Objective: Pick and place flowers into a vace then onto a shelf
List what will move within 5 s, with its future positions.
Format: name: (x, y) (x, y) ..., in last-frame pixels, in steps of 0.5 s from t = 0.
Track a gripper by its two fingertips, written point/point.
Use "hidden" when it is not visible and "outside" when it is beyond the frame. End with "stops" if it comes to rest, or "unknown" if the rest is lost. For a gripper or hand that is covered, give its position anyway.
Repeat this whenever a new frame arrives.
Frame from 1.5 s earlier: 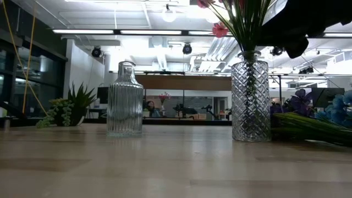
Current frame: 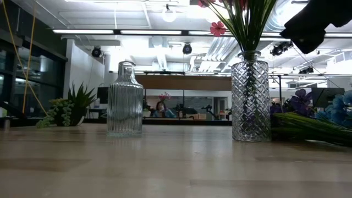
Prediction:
robot's right gripper: (286, 27)/(280, 35) outside outside outside outside outside outside outside outside outside outside

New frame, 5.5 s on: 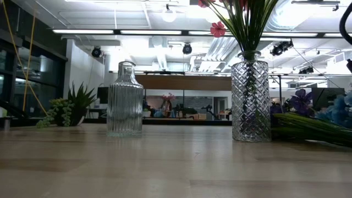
blue flower bunch: (340, 113) (337, 111) (337, 110) (328, 84) (309, 17) hidden hidden hidden hidden hidden hidden
robot's right gripper: outside outside outside outside (313, 14)/(313, 15) outside outside outside outside outside outside

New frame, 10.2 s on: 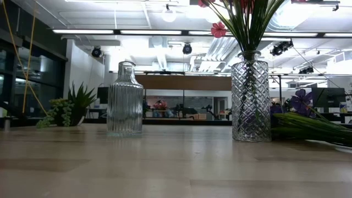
blue flower bunch: hidden hidden hidden hidden hidden hidden hidden (123, 6) (125, 12) (130, 19) (132, 32)
robot's left gripper: outside outside outside outside outside outside outside (129, 23)/(132, 20) (126, 36)/(129, 33) (130, 40)/(133, 37) (130, 45)/(134, 42)

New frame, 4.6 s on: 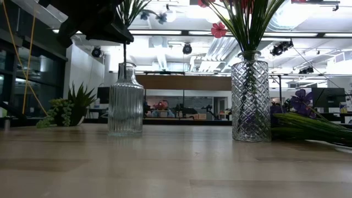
blue flower bunch: (131, 21) (132, 35) (132, 50) (132, 55) (129, 55) (125, 55) (122, 55) stops
robot's left gripper: (130, 42)/(133, 39) (129, 47)/(134, 44) (128, 48)/(137, 41) (122, 47)/(136, 36) (114, 29)/(127, 12) outside outside outside outside outside (34, 4)/outside

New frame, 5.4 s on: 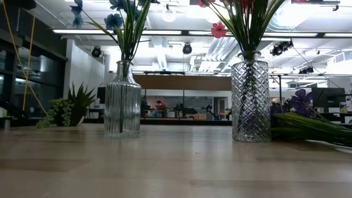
robot's left gripper: (31, 8)/outside (28, 10)/outside (25, 10)/outside (25, 11)/outside (29, 11)/outside (27, 10)/outside (20, 11)/outside (22, 10)/outside (25, 10)/outside stops
robot's right gripper: outside outside outside outside outside outside outside outside outside outside (348, 104)/outside

